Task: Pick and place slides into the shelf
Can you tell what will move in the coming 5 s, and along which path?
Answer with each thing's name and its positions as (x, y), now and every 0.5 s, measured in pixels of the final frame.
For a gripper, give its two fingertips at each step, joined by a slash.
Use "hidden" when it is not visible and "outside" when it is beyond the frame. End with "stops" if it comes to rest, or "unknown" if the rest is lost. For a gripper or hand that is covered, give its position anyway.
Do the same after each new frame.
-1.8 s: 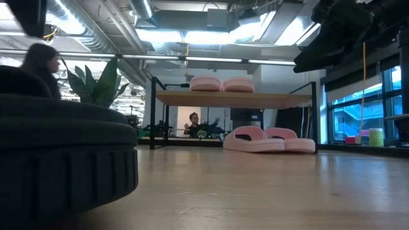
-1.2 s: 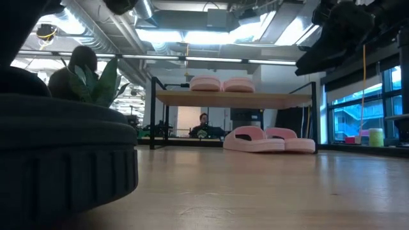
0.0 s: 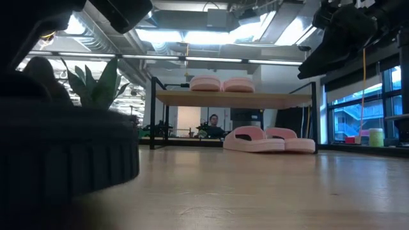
black slide sandal: (48, 142) (16, 150) (26, 97) (32, 78) (83, 71) (156, 77) (206, 96) (208, 126) (201, 138) stops
robot's left gripper: outside (26, 87)/(20, 90) (19, 92)/(14, 99) (26, 102)/(25, 102) (127, 85)/(127, 85) (184, 82)/(184, 82) (219, 90)/(219, 90) (215, 112)/(215, 113) (215, 121)/(215, 126) (216, 120)/(218, 132) (207, 101)/(208, 109)
robot's right gripper: (299, 70)/(298, 77) (300, 72)/(299, 78) (300, 75)/(298, 81) (299, 88)/(298, 91) (295, 81)/(294, 86) stops

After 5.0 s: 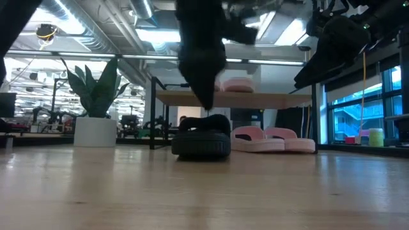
robot's left gripper: (207, 101)/(208, 109) (207, 17)/outside outside outside outside outside outside stops
robot's right gripper: (295, 81)/(295, 87) (288, 57)/(285, 69) (271, 23)/(258, 43) (187, 56)/(186, 73) (157, 127)/(165, 135) (163, 144)/(174, 146) (172, 145)/(182, 146) (176, 146)/(187, 145) (162, 118)/(174, 117) (168, 123)/(179, 121) (156, 76)/(166, 76)

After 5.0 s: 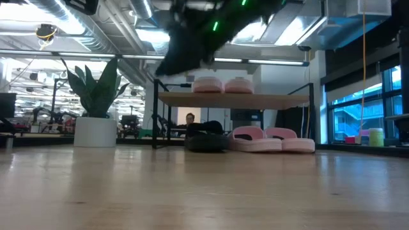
robot's right gripper: (156, 76)/(166, 76) (240, 31)/(241, 38) (295, 41)/(296, 48) (305, 68)/(305, 73) (305, 70)/(305, 74) (304, 89)/(306, 91) (299, 96)/(302, 98) (296, 91)/(299, 93) stops

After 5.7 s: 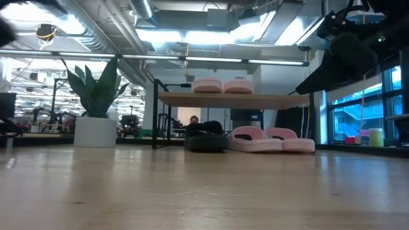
black slide sandal: (206, 137) (206, 137) (206, 137) (206, 137) (206, 137) (208, 138) (214, 138) (219, 139) stops
black slide sandal: hidden (38, 80) (130, 105) (129, 134) (140, 137) (155, 139) (165, 137) (176, 135) (180, 139) (187, 141) (191, 141)
robot's left gripper: outside (65, 67)/(65, 67) (146, 97)/(146, 97) (151, 131)/(151, 131) (159, 135)/(159, 135) (182, 125)/(182, 125) (184, 125)/(184, 126) (191, 126)/(191, 128) (189, 125)/(191, 130) (182, 108)/(184, 118) (181, 69)/(184, 76)

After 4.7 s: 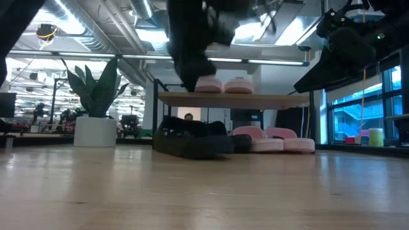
black slide sandal: (191, 141) (191, 141) (191, 141) (191, 141) (192, 141) (194, 141) (193, 141) (190, 141) (188, 141) (182, 140) (177, 139)
robot's left gripper: (186, 84)/(189, 93) (186, 62)/(190, 68) (248, 83)/(259, 76) (242, 119)/(252, 116) (227, 135)/(237, 137) (234, 145)/(244, 147) (229, 145)/(239, 147) (222, 135)/(230, 136) (219, 137)/(225, 133) (192, 146)/(199, 149) (176, 149)/(181, 155)

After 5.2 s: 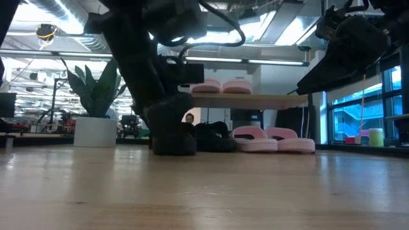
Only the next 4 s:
robot's left gripper: (175, 147)/(181, 154) (175, 142)/(181, 149) (176, 141)/(181, 148) (177, 143)/(182, 149) (181, 69)/(185, 67) (140, 28)/(139, 19) (117, 24)/(114, 15) (107, 33)/(103, 25) (104, 51)/(100, 45)
robot's right gripper: (298, 86)/(297, 93) (298, 87)/(297, 93) (298, 87)/(297, 93) (298, 87)/(297, 93) (288, 53)/(288, 60) (305, 29)/(304, 38) (323, 28)/(320, 37) (324, 42)/(321, 50) (327, 52)/(323, 61)

